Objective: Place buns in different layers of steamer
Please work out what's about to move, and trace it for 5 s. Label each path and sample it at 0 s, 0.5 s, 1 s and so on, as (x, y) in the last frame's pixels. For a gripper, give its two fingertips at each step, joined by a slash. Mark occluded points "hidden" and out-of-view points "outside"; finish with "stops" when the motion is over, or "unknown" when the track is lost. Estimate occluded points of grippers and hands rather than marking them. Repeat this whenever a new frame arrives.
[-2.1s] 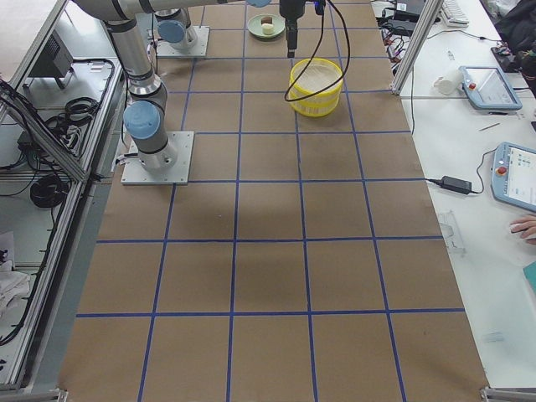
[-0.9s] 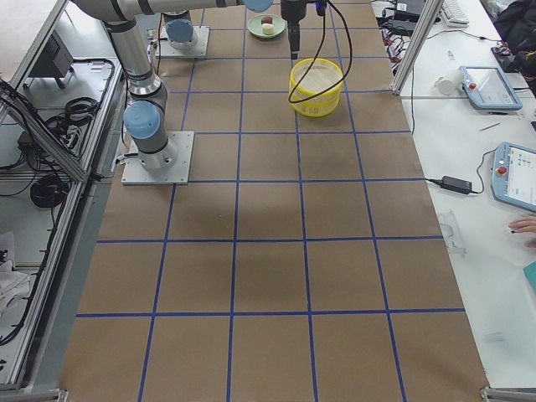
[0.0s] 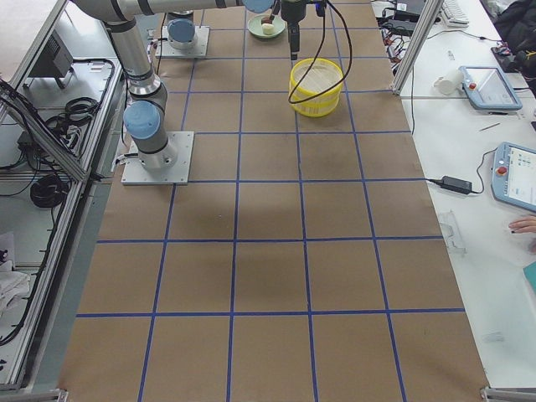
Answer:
yellow steamer layer: (316, 82) (316, 82) (316, 82) (316, 82) (316, 82) (317, 87) (319, 100) (320, 114) (319, 128) stops
white bun: (267, 28) (267, 28) (267, 28) (267, 28) (267, 28) (270, 25) (279, 15) (289, 8) (304, 18) (312, 38) (316, 49)
robot's left gripper: (270, 12)/(270, 22) (272, 16)/(270, 24) (271, 22)/(268, 29) (271, 27)/(268, 33) (270, 28)/(267, 34) (269, 29)/(267, 32) (274, 26)/(274, 26) (290, 10)/(290, 11) (305, 19)/(305, 20) (313, 38)/(313, 38) (315, 61)/(315, 61)
robot's right gripper: (292, 45)/(294, 60) (309, 62)/(311, 77) (318, 79)/(320, 95) (318, 87)/(320, 103) (319, 94)/(320, 101) (319, 97)/(319, 98) (324, 91)/(324, 93) (331, 131)/(332, 133) (331, 143)/(331, 145) stops

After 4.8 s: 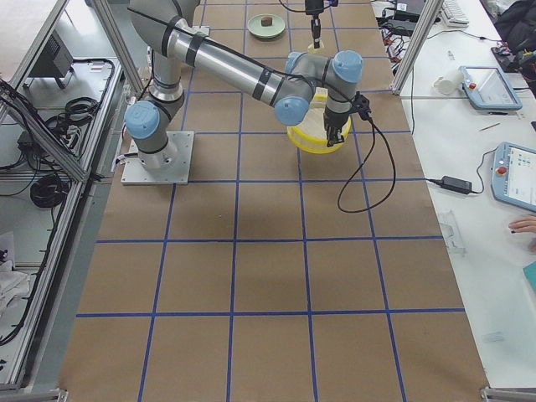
yellow steamer layer: (318, 129) (318, 129) (318, 128) (319, 127) (319, 125) (319, 109) (318, 90) (317, 76) (317, 78) stops
robot's left gripper: (316, 49)/(316, 49) (314, 69)/(314, 70) (313, 78)/(314, 79) (312, 74)/(316, 76) (314, 70)/(318, 72) (312, 44)/(316, 48) (297, 8)/(300, 15) outside outside/(269, 2) (264, 8)/(267, 16) (267, 12)/(269, 21)
robot's right gripper: (329, 144)/(330, 146) (329, 144)/(330, 146) (329, 144)/(330, 146) (329, 144)/(330, 146) (329, 142)/(330, 144) (328, 121)/(328, 123) (319, 95)/(319, 96) (318, 91)/(318, 93) (316, 96)/(316, 97) stops

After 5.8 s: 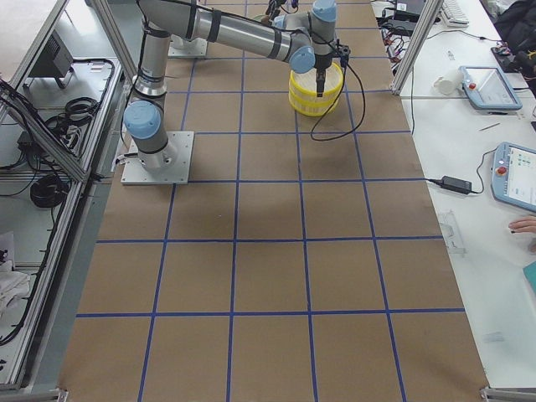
brown bun: (266, 21) (266, 21) (268, 20) (274, 17) (289, 21) (304, 25) (313, 36) (316, 56) (317, 68) (317, 74) (317, 76)
robot's left gripper: (266, 17)/(267, 26) (265, 19)/(266, 27) (265, 22)/(266, 26) (273, 19)/(273, 20) (294, 9)/(295, 10) (311, 18)/(312, 18) (316, 35)/(317, 36) (318, 59)/(318, 59) (317, 65)/(319, 67) (315, 60)/(322, 63) (314, 50)/(320, 54)
robot's right gripper: (320, 83)/(319, 97) (311, 64)/(311, 80) (295, 49)/(296, 66) (295, 50)/(295, 66) (294, 51)/(295, 67) (296, 51)/(296, 67) (297, 52)/(298, 68) (301, 51)/(302, 68) stops

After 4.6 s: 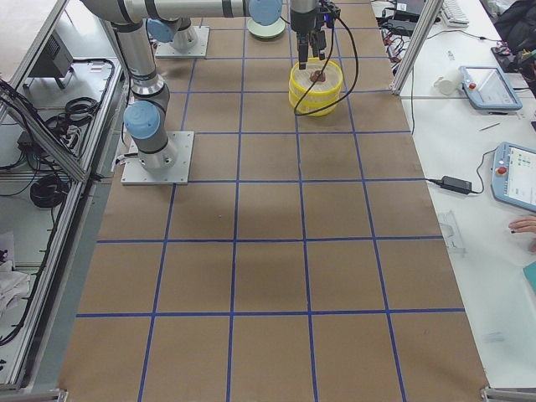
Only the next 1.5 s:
robot's left gripper: (316, 59)/(322, 61) (312, 42)/(317, 48) (297, 4)/(301, 13) outside

